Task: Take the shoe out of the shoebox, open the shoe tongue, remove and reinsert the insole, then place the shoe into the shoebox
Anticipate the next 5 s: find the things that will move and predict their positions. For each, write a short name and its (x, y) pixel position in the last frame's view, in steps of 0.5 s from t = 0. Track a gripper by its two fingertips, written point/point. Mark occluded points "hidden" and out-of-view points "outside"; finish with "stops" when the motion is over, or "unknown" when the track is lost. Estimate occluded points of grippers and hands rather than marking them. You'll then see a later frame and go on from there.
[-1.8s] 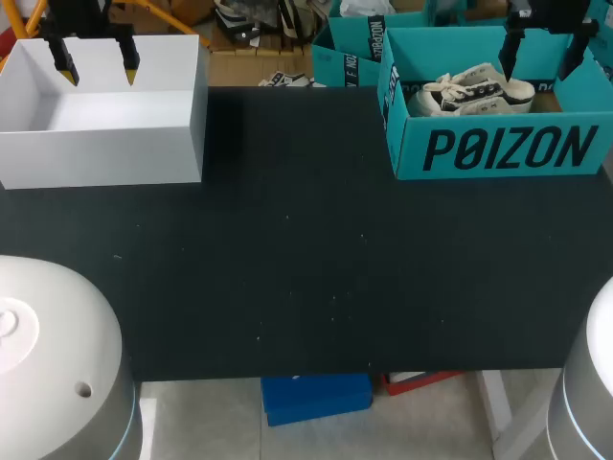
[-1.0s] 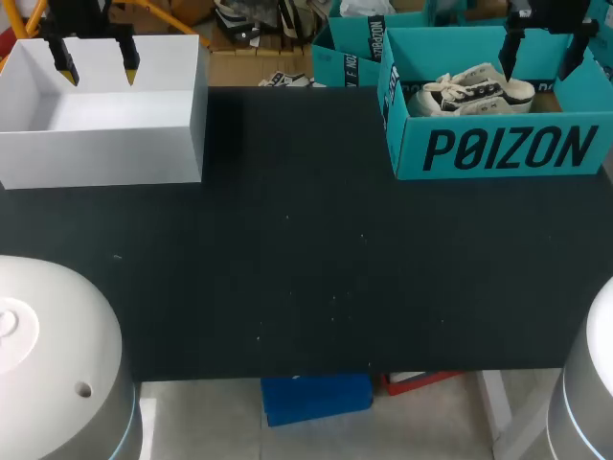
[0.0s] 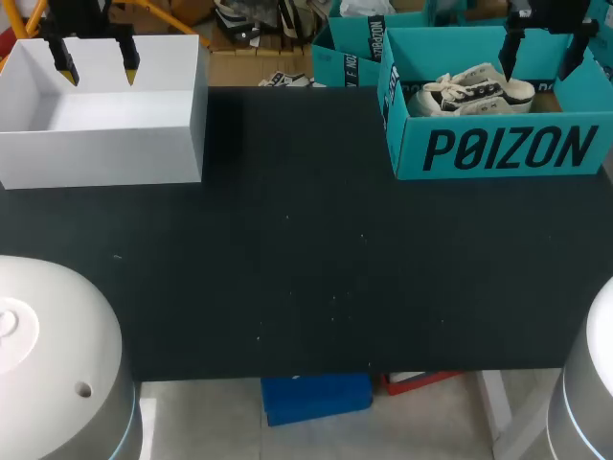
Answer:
robot's right gripper: (508, 78)/(556, 77) (507, 75)/(544, 61) (527, 80)/(544, 55) (541, 86)/(532, 58) (536, 82)/(515, 54) (516, 79)/(500, 51) (502, 91)/(495, 78) (497, 104)/(491, 92) (491, 117)/(486, 107) (482, 130)/(478, 121) (482, 120)/(481, 120)

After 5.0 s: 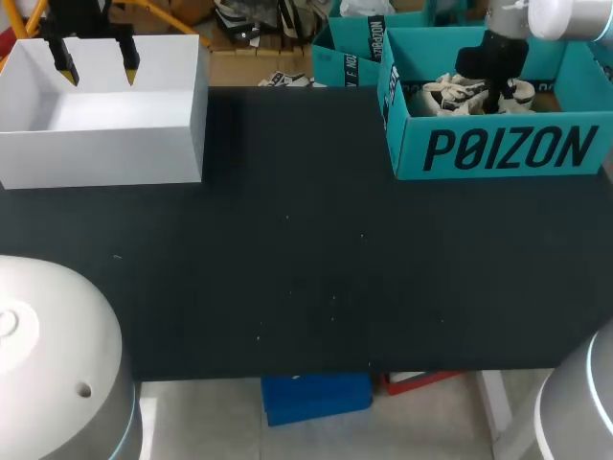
black and white canvas shoe: (482, 123) (487, 95) (493, 67) (453, 76) (397, 108) (334, 161) (282, 207) (274, 226) (277, 235) stops
robot's right gripper: (482, 120)/(481, 120) (498, 90)/(498, 90) (497, 53)/(496, 53) (456, 46)/(456, 46) (383, 101)/(383, 101) (317, 157)/(317, 156) (281, 191)/(281, 191) (275, 210)/(275, 209) (280, 221)/(280, 218) (283, 209)/(282, 180) (295, 197)/(291, 159)

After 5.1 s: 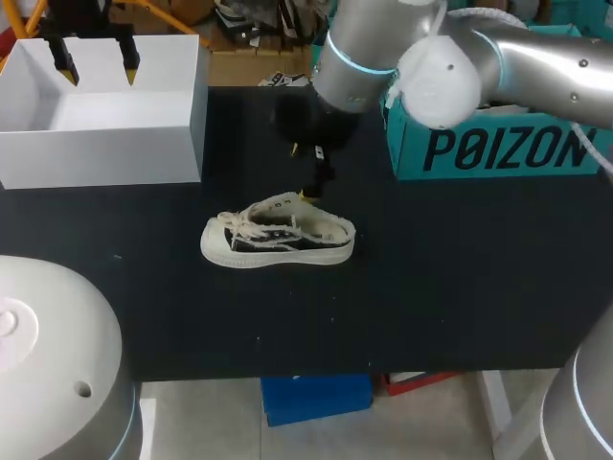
robot's right gripper: (301, 199)/(297, 161) (318, 202)/(312, 162) (316, 202)/(312, 162) (315, 224)/(315, 185) (326, 242)/(325, 204) (331, 251)/(331, 214) (336, 252)/(337, 216) (332, 254)/(333, 219) (323, 258)/(326, 224) (319, 258)/(322, 228) (319, 258)/(322, 228)

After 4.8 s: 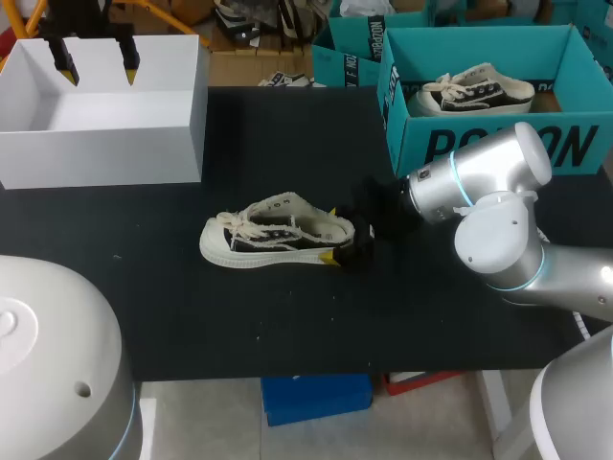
robot's left gripper: (80, 81)/(130, 81) (105, 98)/(157, 94) (182, 169)/(235, 158) (208, 195)/(261, 184) (208, 195)/(261, 184) (213, 197)/(267, 189) (232, 204)/(286, 202) (249, 211)/(299, 212) (265, 219)/(312, 224) (276, 223)/(302, 228) (287, 222)/(288, 222)

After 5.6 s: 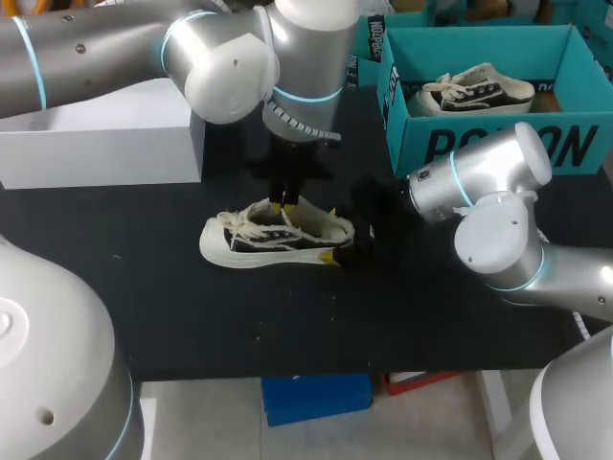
robot's left gripper: (281, 210)/(281, 210) (260, 199)/(261, 200) (237, 202)/(237, 202) (220, 208)/(221, 208) (211, 223)/(211, 223) (207, 219)/(227, 216) (203, 203)/(254, 202) (239, 205)/(260, 199) (265, 210)/(265, 210) (265, 212)/(265, 212) (272, 211)/(272, 211)

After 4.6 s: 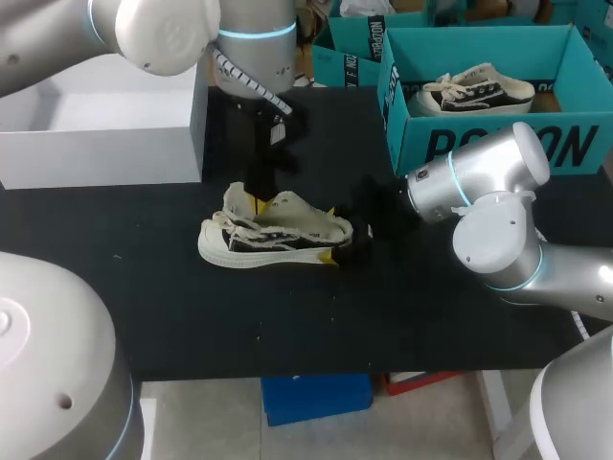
robot's left gripper: (265, 212)/(265, 212) (275, 209)/(275, 209) (279, 198)/(279, 198) (282, 203)/(282, 203) (282, 214)/(282, 214) (282, 213)/(282, 213) (282, 212)/(282, 212) (283, 222)/(283, 222) (281, 238)/(281, 238) (282, 249)/(282, 249) (285, 254)/(285, 254)

